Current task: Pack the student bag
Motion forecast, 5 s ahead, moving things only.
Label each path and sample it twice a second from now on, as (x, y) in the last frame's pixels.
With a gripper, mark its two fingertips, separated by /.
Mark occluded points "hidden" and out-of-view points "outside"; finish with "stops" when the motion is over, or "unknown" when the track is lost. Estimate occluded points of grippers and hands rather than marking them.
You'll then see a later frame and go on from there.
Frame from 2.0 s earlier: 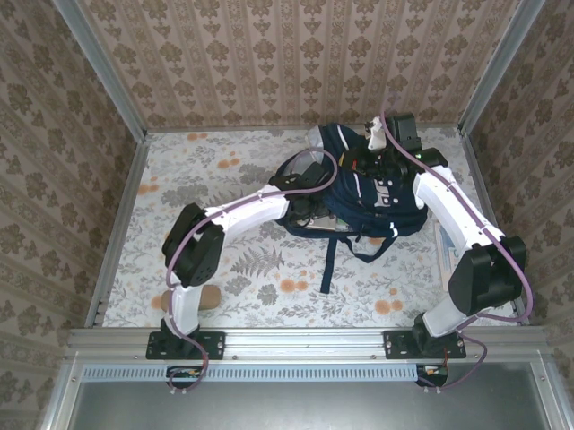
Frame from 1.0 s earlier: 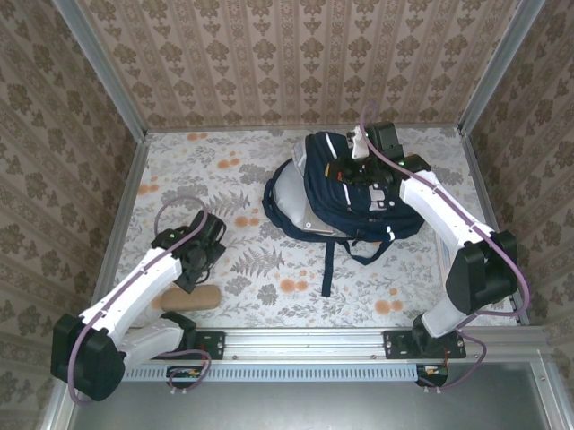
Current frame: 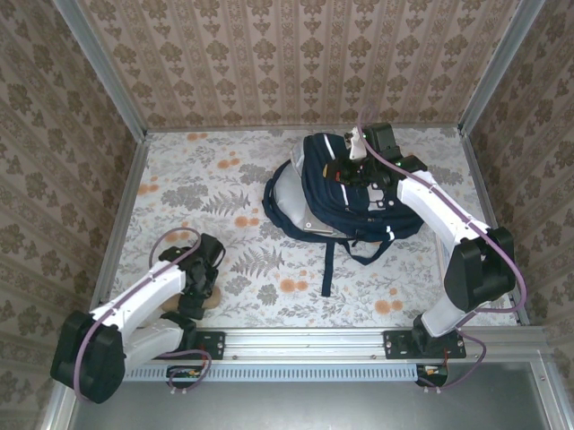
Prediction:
navy blue backpack: (343, 192) (343, 192) (343, 192) (343, 192) (343, 192) (343, 192) (343, 193) (337, 196) (332, 199) (323, 200) (323, 194)
tan glasses case: (191, 298) (187, 288) (233, 244) (279, 200) (289, 194) (291, 197) (292, 201) (289, 206) (285, 210) (291, 225) (290, 228)
robot's left gripper: (197, 310)/(207, 284) (196, 292)/(203, 277) (218, 247)/(231, 236) (274, 203)/(290, 201) (291, 201)/(306, 201) (280, 208)/(299, 209) (272, 195)/(299, 195) (260, 192)/(277, 193) (263, 206)/(263, 206) (269, 238)/(282, 237) (245, 212)/(267, 207)
robot's right gripper: (324, 173)/(325, 174) (324, 173)/(325, 174) (329, 174)/(330, 174) (332, 173)/(332, 173) (334, 174)/(334, 174) (334, 174)/(334, 174) (334, 174)/(334, 174) (333, 174)/(334, 174) (319, 177)/(319, 177) (298, 181)/(302, 181) (335, 187)/(348, 190)

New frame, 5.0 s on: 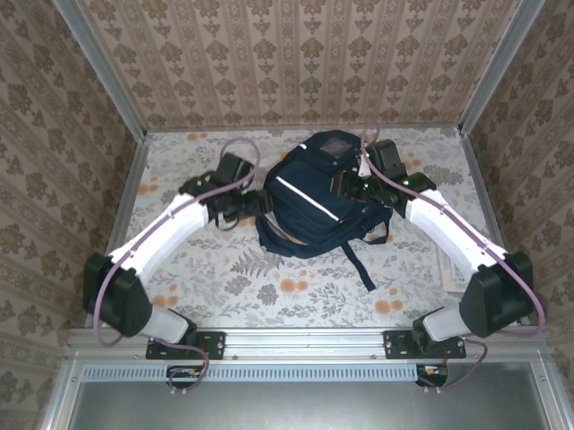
navy blue backpack: (323, 194) (325, 193) (321, 195) (301, 202) (296, 206) stops
tan glasses case: (290, 228) (290, 228) (300, 237) hidden hidden hidden hidden hidden hidden hidden hidden
clear pack of pens: (452, 256) (452, 256) hidden (452, 256) (452, 256) (452, 256) (451, 256) (431, 251) (418, 248) stops
yellow book: hidden hidden (289, 184) (274, 224) (272, 236) stops
robot's left gripper: (244, 213)/(267, 208) (266, 172)/(286, 171) (278, 184)/(278, 184) (275, 234)/(277, 234) (281, 243)/(307, 243) (273, 216)/(303, 214) (259, 217)/(289, 214) stops
robot's right gripper: (334, 187)/(347, 190) (346, 210)/(363, 219) (340, 207)/(356, 218) (323, 173)/(338, 181) (346, 169)/(363, 177) (438, 207)/(453, 225) (447, 232)/(460, 250) (414, 227)/(429, 242) (401, 223)/(422, 232) (402, 239)/(422, 243) (406, 241)/(415, 242)

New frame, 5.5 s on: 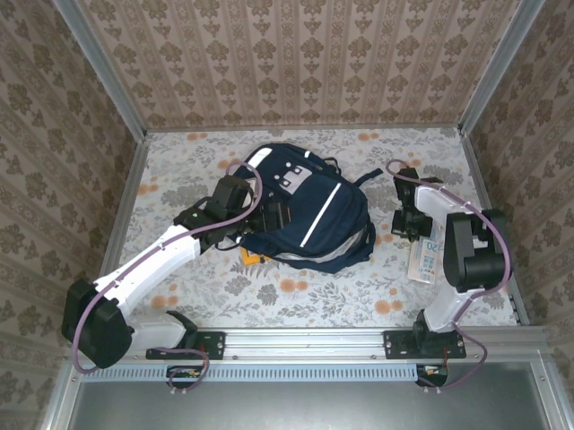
clear pack of pens: (425, 249) (425, 249) (422, 249) (405, 233) (397, 235) (388, 238) (383, 239) hidden hidden hidden (350, 211)
robot's left gripper: (257, 221)/(285, 216) (257, 220)/(285, 216) (256, 220)/(284, 215) (256, 219)/(284, 214) (258, 221)/(286, 216) (258, 221)/(286, 215) (273, 219)/(297, 217) (325, 218)/(341, 225) (335, 222)/(335, 222) (317, 184)/(318, 184) (307, 172)/(307, 172)
robot's right gripper: (410, 238)/(411, 238) (423, 213)/(436, 219) (416, 238)/(431, 250) (396, 221)/(412, 232) (375, 245)/(388, 247) (375, 253)/(388, 254) (382, 252)/(383, 252) (393, 238)/(394, 238) (387, 241)/(388, 241) (372, 213)/(373, 213) (324, 187)/(324, 187)

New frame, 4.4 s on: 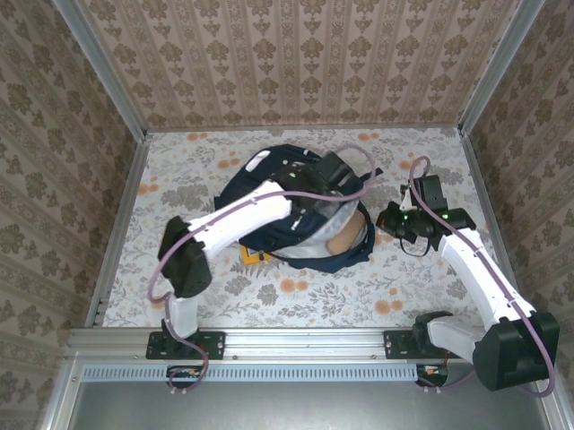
navy blue backpack: (297, 209) (296, 208) (287, 204) stops
tan glasses case: (345, 232) (345, 232) (339, 228) (335, 227) (330, 226) (331, 226) (332, 226) (333, 226) (334, 227) (335, 227) hidden
clear pack of pens: hidden (355, 213) (332, 210) (327, 211) (323, 211) (324, 211) (324, 211) (310, 208) hidden hidden hidden
robot's left gripper: (327, 199)/(327, 199) (307, 172)/(308, 172) (296, 171)/(296, 171) (296, 170)/(296, 170) (293, 164)/(293, 164) (293, 165)/(293, 165) (296, 170)/(296, 170) (301, 176)/(302, 176) (302, 180)/(316, 180) (249, 204)/(268, 199) (229, 239)/(239, 229)
robot's right gripper: (378, 223)/(378, 224) (336, 189)/(337, 189) (300, 186)/(301, 187) (313, 192)/(326, 198) (313, 197)/(324, 204) (323, 192)/(336, 199) (345, 207)/(358, 214) (316, 203)/(329, 208) (343, 209)/(359, 216) (340, 225)/(358, 229) (307, 242)/(326, 240)

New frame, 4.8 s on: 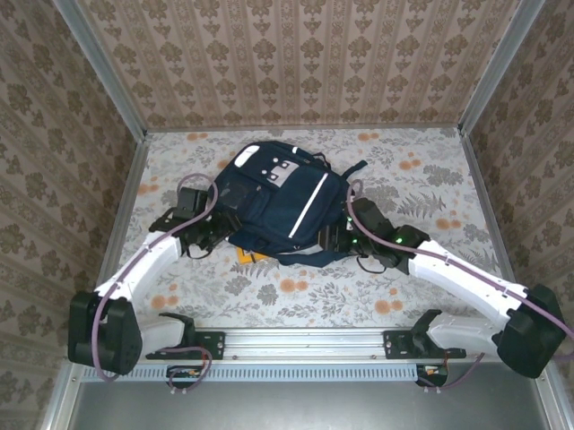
navy blue backpack: (284, 202) (284, 202) (289, 194) (293, 187) (297, 180) (300, 170) stops
yellow book: (270, 236) (270, 236) (271, 230) (271, 225) (272, 221) (270, 233) (267, 241) (265, 242) (265, 246) (276, 249) (277, 245)
robot's left gripper: (222, 237)/(236, 226) (230, 238)/(240, 228) (239, 225)/(247, 218) (244, 216)/(249, 212) (253, 230)/(253, 230) (248, 253)/(248, 253) (233, 249)/(237, 246) (237, 223)/(248, 216) (243, 238)/(252, 233) (251, 257)/(261, 253) (255, 255)/(264, 252)
robot's right gripper: (323, 237)/(342, 239) (298, 248)/(316, 245) (272, 271)/(286, 265) (277, 245)/(289, 241) (281, 238)/(294, 235) (291, 226)/(303, 224) (292, 227)/(306, 225) (279, 249)/(295, 251) (280, 249)/(296, 253) (285, 247)/(299, 252) (285, 246)/(291, 250)

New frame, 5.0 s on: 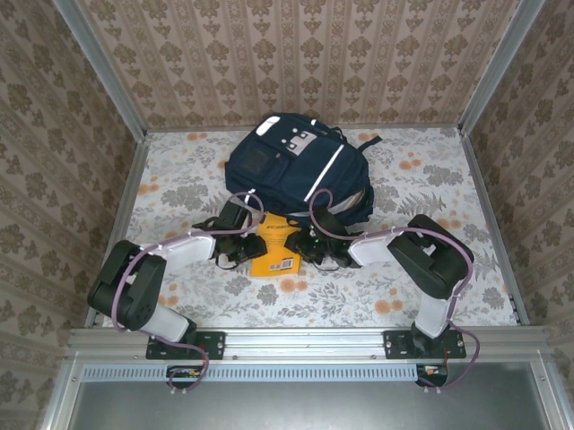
navy blue backpack: (300, 170) (300, 170) (300, 171) (300, 170) (300, 168) (300, 168) (300, 168) (303, 171) (307, 178) (311, 184) (313, 186)
yellow book: (277, 245) (316, 233) (366, 232) (382, 236) (378, 236) (375, 211) (381, 205) (380, 200) (372, 191) (363, 181) (343, 175)
robot's left gripper: (255, 255)/(264, 252) (254, 243)/(269, 239) (294, 195)/(311, 197) (323, 182)/(337, 190) (337, 183)/(337, 183) (316, 144)/(316, 144) (328, 164)/(344, 173) (330, 173)/(342, 181) (333, 170)/(334, 170) (314, 147)/(314, 147) (313, 150)/(313, 150)
robot's right gripper: (285, 246)/(291, 250) (297, 245)/(301, 247) (370, 233)/(374, 236) (385, 239)/(389, 242) (380, 236)/(384, 239) (375, 209)/(379, 212) (384, 206)/(388, 209) (388, 213)/(391, 216) (386, 211)/(389, 214) (374, 190)/(376, 193) (340, 171)/(341, 175)

